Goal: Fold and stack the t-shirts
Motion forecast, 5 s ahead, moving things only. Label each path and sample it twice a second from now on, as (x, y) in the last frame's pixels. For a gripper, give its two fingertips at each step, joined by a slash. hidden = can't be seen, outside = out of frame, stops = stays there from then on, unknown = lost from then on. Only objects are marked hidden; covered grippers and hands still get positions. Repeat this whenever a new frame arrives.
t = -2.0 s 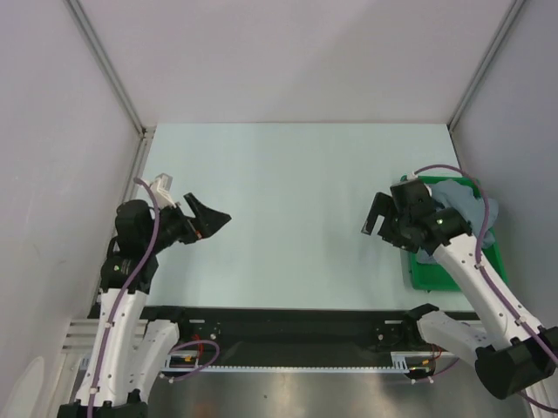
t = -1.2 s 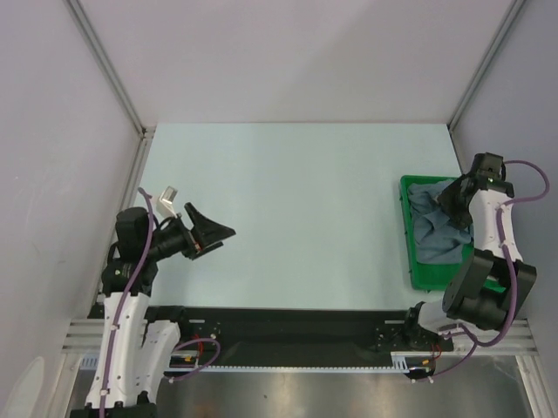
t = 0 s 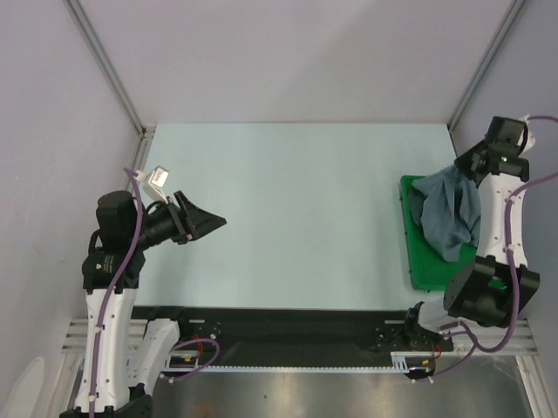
blue-grey t-shirt: (448, 210) (431, 161) (382, 140) (378, 137) (326, 185) (286, 221) stops
robot's left gripper: (215, 222)/(225, 219) (213, 211)/(224, 207) (198, 184)/(212, 183) (186, 176)/(202, 176) (167, 191)/(187, 189) (173, 216)/(192, 211) (243, 218)/(260, 215) (280, 233)/(300, 238) (279, 235)/(293, 240) (277, 242)/(294, 249) (277, 245)/(292, 252)
robot's right gripper: (461, 166)/(461, 166) (405, 60)/(405, 60) outside outside (237, 29)/(237, 29) (219, 134)/(240, 140) (403, 171)/(411, 176) (444, 208)/(449, 211) (462, 221)/(469, 225) (440, 203)/(457, 212) (378, 201)/(402, 207)

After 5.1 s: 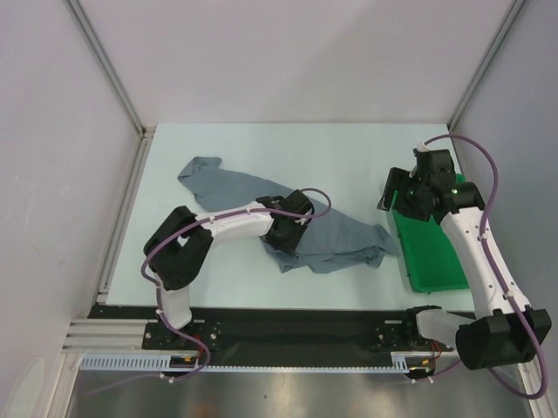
blue-grey t-shirt: (286, 221) (276, 225) (260, 236) (260, 236) (259, 235) (258, 234) (258, 234) (258, 234) (258, 234) (259, 228) (253, 214)
robot's left gripper: (278, 247)/(289, 253) (257, 239)/(257, 239) (223, 244)/(239, 244) (320, 295)/(325, 300) (317, 289)/(323, 293) (313, 280)/(324, 287) (321, 289)/(326, 293) (324, 296)/(331, 301) (324, 299)/(326, 300) (314, 278)/(314, 278) (264, 132)/(264, 132)
robot's right gripper: (379, 206)/(403, 213) (366, 216)/(388, 223) (349, 234)/(370, 240) (372, 228)/(394, 238) (375, 225)/(396, 236) (374, 227)/(396, 237) (371, 233)/(393, 242) (371, 234)/(393, 243) (372, 234)/(394, 244) (369, 236)/(392, 244) (343, 233)/(364, 238)

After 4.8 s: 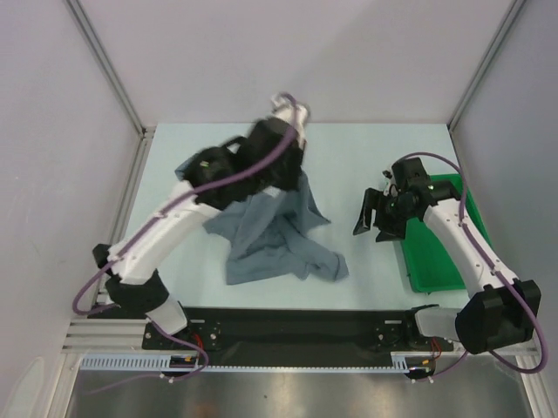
blue-grey t-shirt: (261, 218) (243, 208) (234, 209) (234, 209) (235, 209) (252, 178) (250, 191) (246, 212) (247, 198) (261, 118) (216, 94)
robot's left gripper: (300, 173)/(300, 173) (231, 124)/(231, 124) (212, 119)/(212, 119) (216, 116)/(216, 116) (216, 114)/(216, 114) (121, 91)/(121, 91) outside outside (146, 63)/(146, 63) outside outside
robot's right gripper: (355, 233)/(376, 239) (321, 236)/(345, 242) (280, 211)/(296, 220) (282, 238)/(294, 244) (289, 246)/(290, 247) (379, 154)/(379, 154) (407, 138)/(407, 138) (406, 155)/(406, 155) (374, 133)/(374, 133) (374, 31)/(374, 31) (395, 41)/(395, 41)

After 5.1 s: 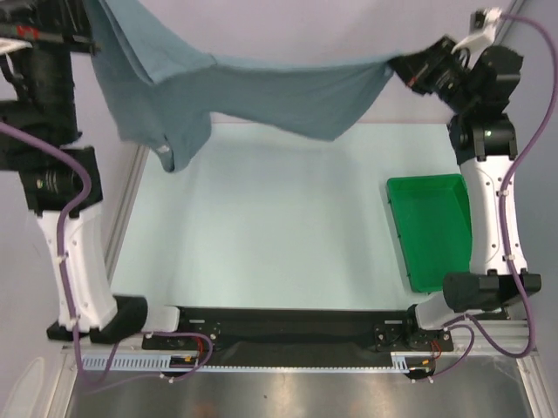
blue-grey t-shirt: (209, 91) (247, 200) (253, 232) (258, 241) (261, 243) (261, 243) (261, 243) (262, 253) stops
robot's left gripper: outside (173, 208)/(173, 208) (196, 260)/(196, 260) (212, 257)/(214, 255) (195, 209)/(211, 203) (216, 172)/(217, 171) (212, 204)/(212, 204) (210, 239)/(210, 239) (195, 170)/(207, 163) (201, 149)/(211, 146) (206, 161)/(213, 159)
robot's right gripper: (390, 60)/(390, 60) (346, 213)/(346, 213) (357, 301)/(357, 301) (347, 313)/(362, 315) (346, 227)/(363, 234) (329, 186)/(340, 188) (334, 197)/(344, 198) (343, 222)/(354, 223) (340, 202)/(358, 203) (345, 194)/(363, 196) (351, 199)/(369, 202)

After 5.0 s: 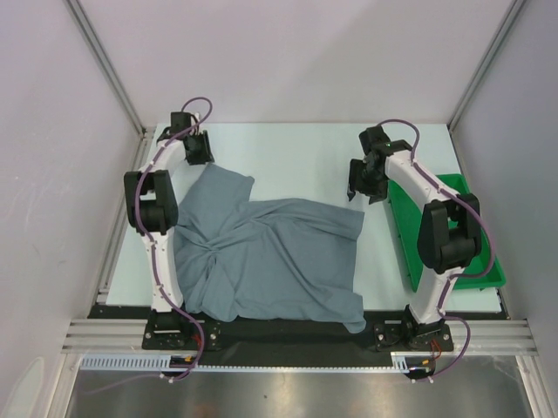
blue-grey t-shirt: (262, 254) (262, 254) (262, 254) (262, 254) (262, 253) (262, 248) (264, 231) (261, 162) (237, 112) (248, 152) (240, 250)
robot's left gripper: (206, 162)/(213, 161) (207, 166)/(213, 165) (210, 166)/(210, 166) (211, 166)/(211, 166) (212, 169)/(212, 169) (211, 169)/(211, 169) (200, 113)/(200, 113) (157, 20)/(157, 20) outside outside outside
robot's right gripper: (351, 199)/(369, 202) (351, 203)/(369, 206) (354, 204)/(372, 208) (358, 213)/(369, 216) (357, 212)/(367, 215) (361, 212)/(361, 212) (367, 156)/(367, 156) (388, 73)/(388, 73) (451, 31)/(451, 31) (516, 62)/(516, 62) outside

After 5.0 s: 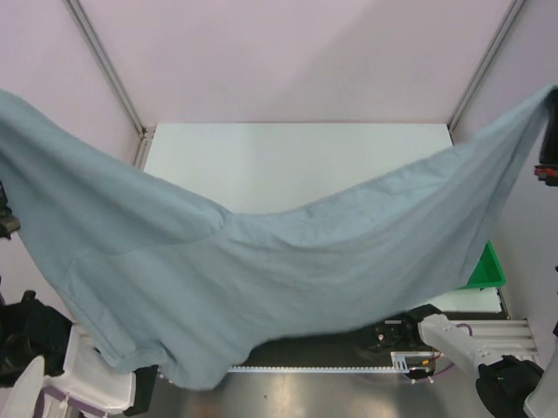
blue-grey t-shirt: (240, 257) (244, 201) (223, 116) (225, 127) (233, 204) (238, 164) (222, 98) (217, 157) (211, 203) (253, 217) (266, 212)
robot's left gripper: outside outside outside outside outside outside outside outside outside (185, 59)/(185, 59) (196, 101)/(196, 101)
robot's right gripper: outside (434, 42)/(434, 42) (389, 38)/(389, 38) (444, 53)/(444, 53) (455, 19)/(455, 19) outside outside (387, 11)/(387, 11) (411, 68)/(411, 68) (337, 133)/(337, 133) (346, 124)/(346, 124)

